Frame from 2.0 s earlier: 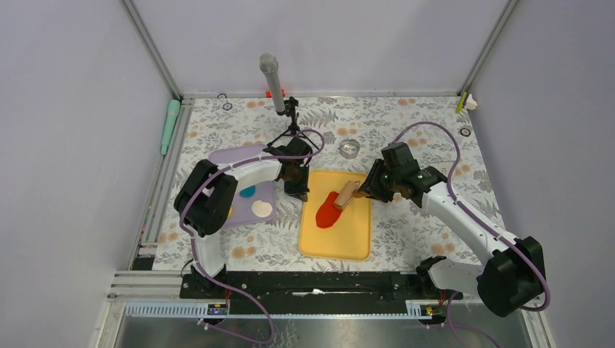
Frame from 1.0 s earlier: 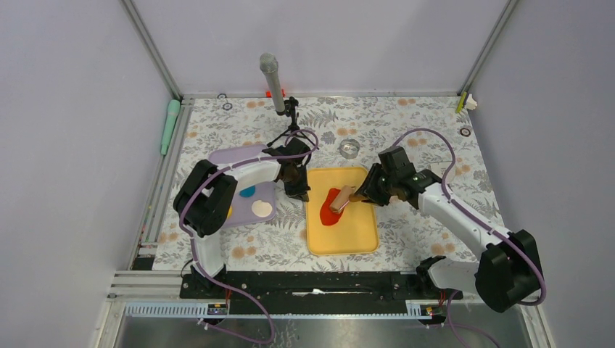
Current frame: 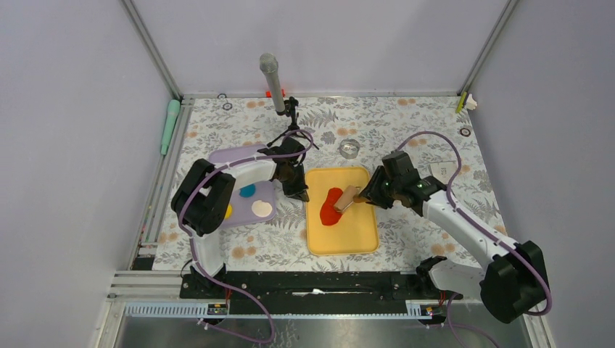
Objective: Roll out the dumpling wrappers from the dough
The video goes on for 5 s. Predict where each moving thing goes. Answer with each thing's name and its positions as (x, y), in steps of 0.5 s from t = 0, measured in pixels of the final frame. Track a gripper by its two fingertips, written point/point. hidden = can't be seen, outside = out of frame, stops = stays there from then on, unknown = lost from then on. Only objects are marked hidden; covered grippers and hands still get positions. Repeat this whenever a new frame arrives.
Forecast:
wooden dough roller: (352, 199) (354, 204) (341, 195) (346, 196) (352, 197) (342, 201) (341, 200) (348, 205) (346, 201) (340, 199) (339, 200)
robot's right gripper: (360, 196)/(367, 200) (362, 198)/(370, 202) (348, 196)/(355, 200) (356, 209)/(363, 213) (362, 197)/(370, 200) (351, 199)/(358, 202) (348, 196)/(355, 200) (359, 203)/(366, 206) (352, 190)/(360, 194) (350, 199)/(356, 204) (348, 198)/(354, 202)

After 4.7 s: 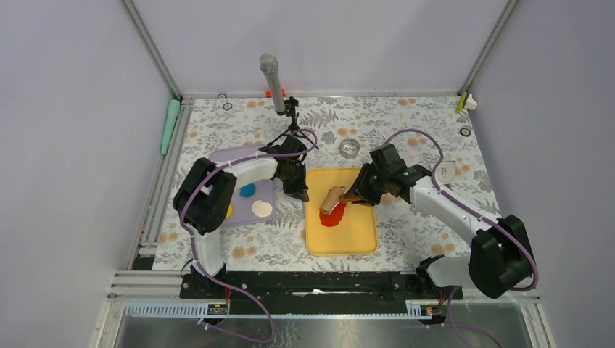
wooden dough roller: (338, 200) (340, 199) (339, 197) (338, 195) (337, 192) (338, 191) (339, 190) (345, 194) (351, 198) (344, 194) (342, 193)
robot's right gripper: (346, 196)/(353, 201) (354, 202)/(361, 207) (347, 193)/(354, 198) (353, 196)/(360, 200) (349, 192)/(355, 196) (358, 195)/(365, 199) (348, 188)/(355, 192) (343, 183)/(350, 187) (357, 193)/(363, 197) (349, 187)/(356, 191) (353, 193)/(360, 197)

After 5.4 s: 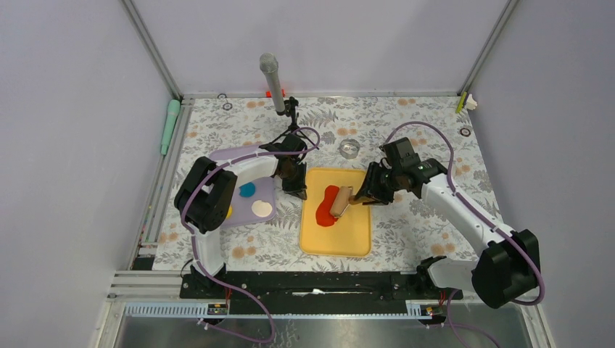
wooden dough roller: (346, 201) (337, 213) (343, 217) (341, 206) (338, 200) (341, 200) (343, 204) (336, 208) (336, 210) (338, 209) (340, 205)
robot's right gripper: (355, 199)/(362, 202) (344, 213)/(351, 216) (352, 218)/(360, 220) (346, 195)/(354, 198) (347, 199)/(354, 203) (349, 196)/(355, 201) (358, 195)/(364, 200) (346, 203)/(352, 207) (345, 208)/(351, 212) (352, 207)/(359, 211) (346, 202)/(352, 207)

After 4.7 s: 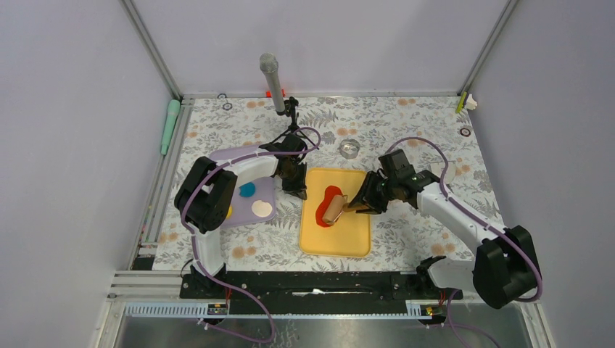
wooden dough roller: (340, 209) (340, 202) (340, 197) (341, 198) (336, 191) (337, 192) (338, 192) (336, 190) (334, 188) (338, 191) (342, 197)
robot's right gripper: (350, 206)/(357, 210) (354, 204)/(361, 208) (349, 194)/(356, 199) (351, 194)/(357, 198) (346, 188)/(352, 192) (355, 197)/(362, 201) (347, 189)/(354, 193) (344, 188)/(350, 192) (342, 186)/(349, 189) (346, 187)/(352, 191) (353, 197)/(359, 202)

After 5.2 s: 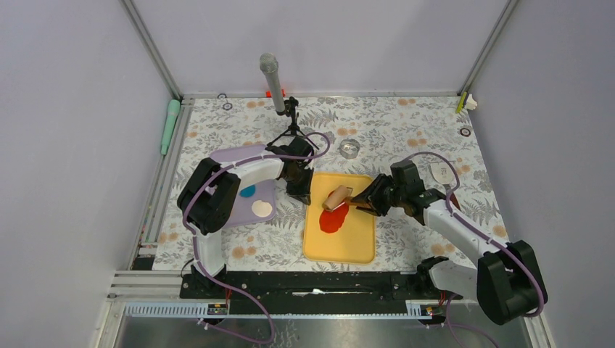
wooden dough roller: (343, 199) (346, 202) (348, 202) (352, 197) (356, 188) (357, 185) (351, 193) (345, 202) stops
robot's right gripper: (353, 200)/(357, 206) (354, 202)/(358, 209) (358, 208)/(361, 215) (357, 174)/(362, 180) (364, 178)/(370, 183) (366, 185)/(372, 190) (364, 180)/(370, 185) (354, 205)/(360, 209) (345, 201)/(351, 205) (357, 204)/(364, 209) (350, 200)/(356, 204)

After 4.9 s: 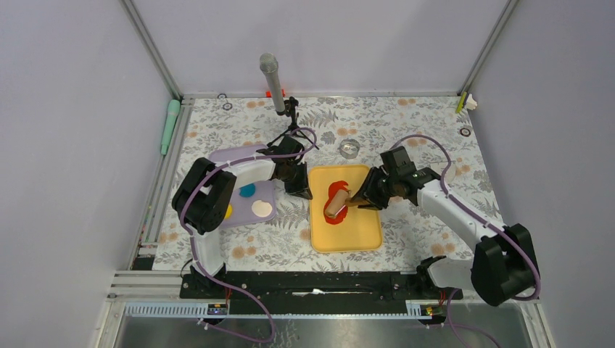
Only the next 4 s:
wooden dough roller: (342, 203) (343, 203) (342, 201) (340, 200) (339, 198) (351, 206) (344, 197) (339, 188) (334, 179)
robot's right gripper: (353, 202)/(359, 206) (354, 202)/(361, 207) (346, 198)/(353, 202) (359, 204)/(366, 208) (348, 198)/(355, 202) (361, 207)/(367, 212) (354, 196)/(359, 201) (347, 171)/(353, 176) (342, 178)/(348, 183)

